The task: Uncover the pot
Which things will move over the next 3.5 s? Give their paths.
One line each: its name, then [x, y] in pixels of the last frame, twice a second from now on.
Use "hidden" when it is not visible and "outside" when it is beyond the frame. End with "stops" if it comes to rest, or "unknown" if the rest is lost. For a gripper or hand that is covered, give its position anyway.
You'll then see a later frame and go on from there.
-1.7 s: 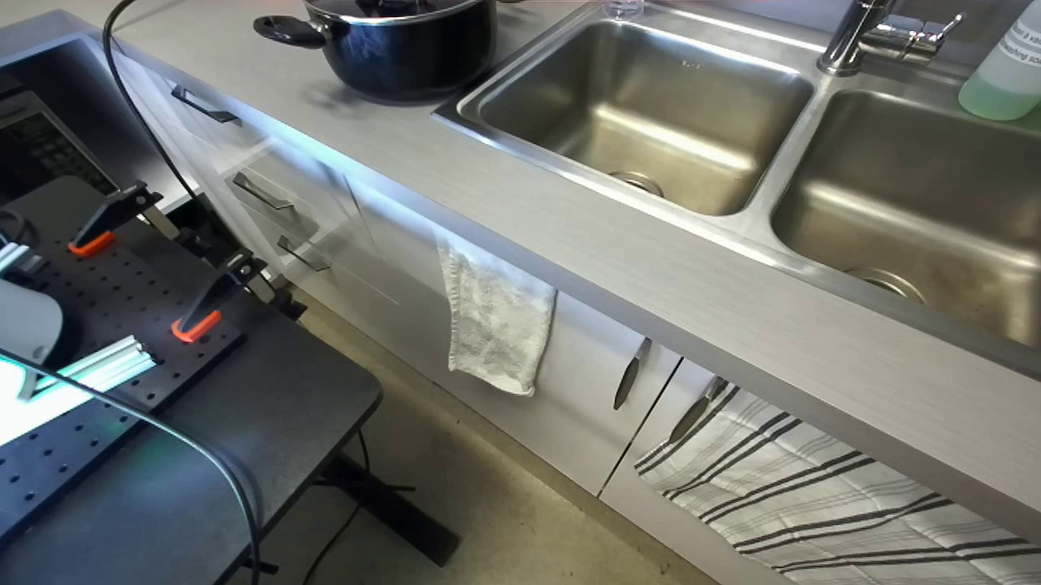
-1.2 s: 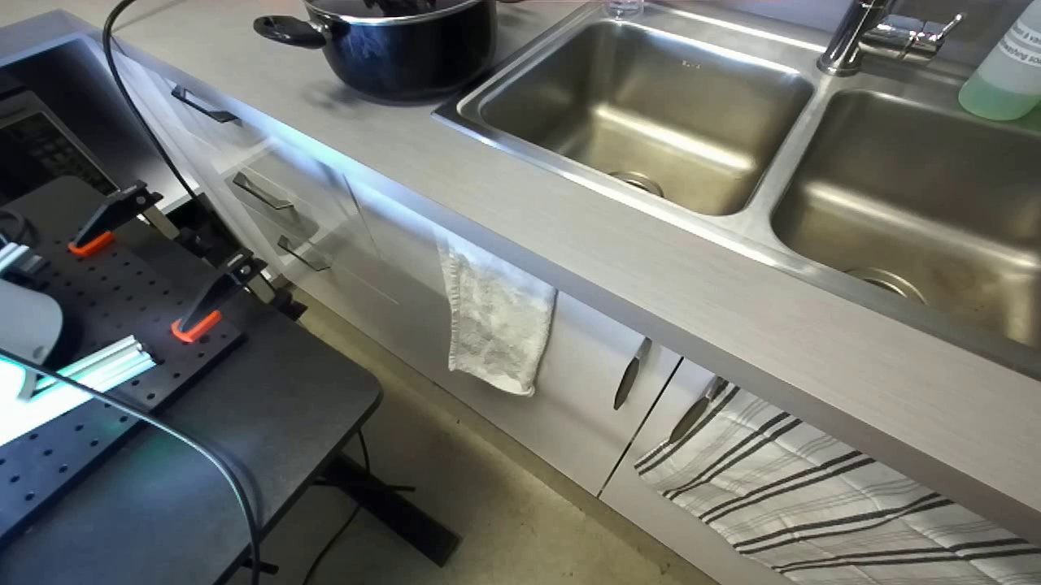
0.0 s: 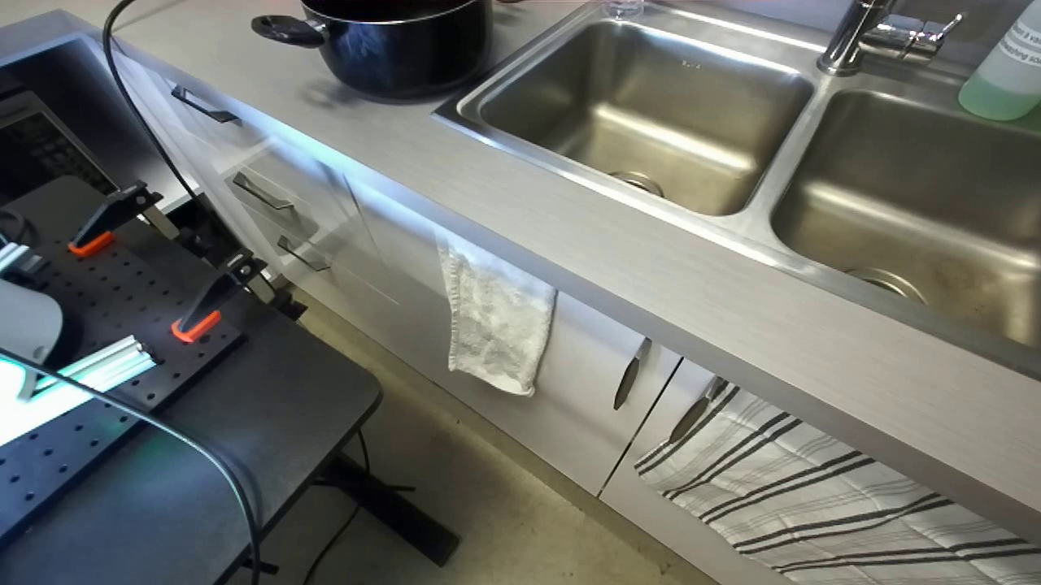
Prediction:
glass pot lid: hidden hidden hidden [185, 3] [210, 19] [234, 35] [246, 39] [251, 37]

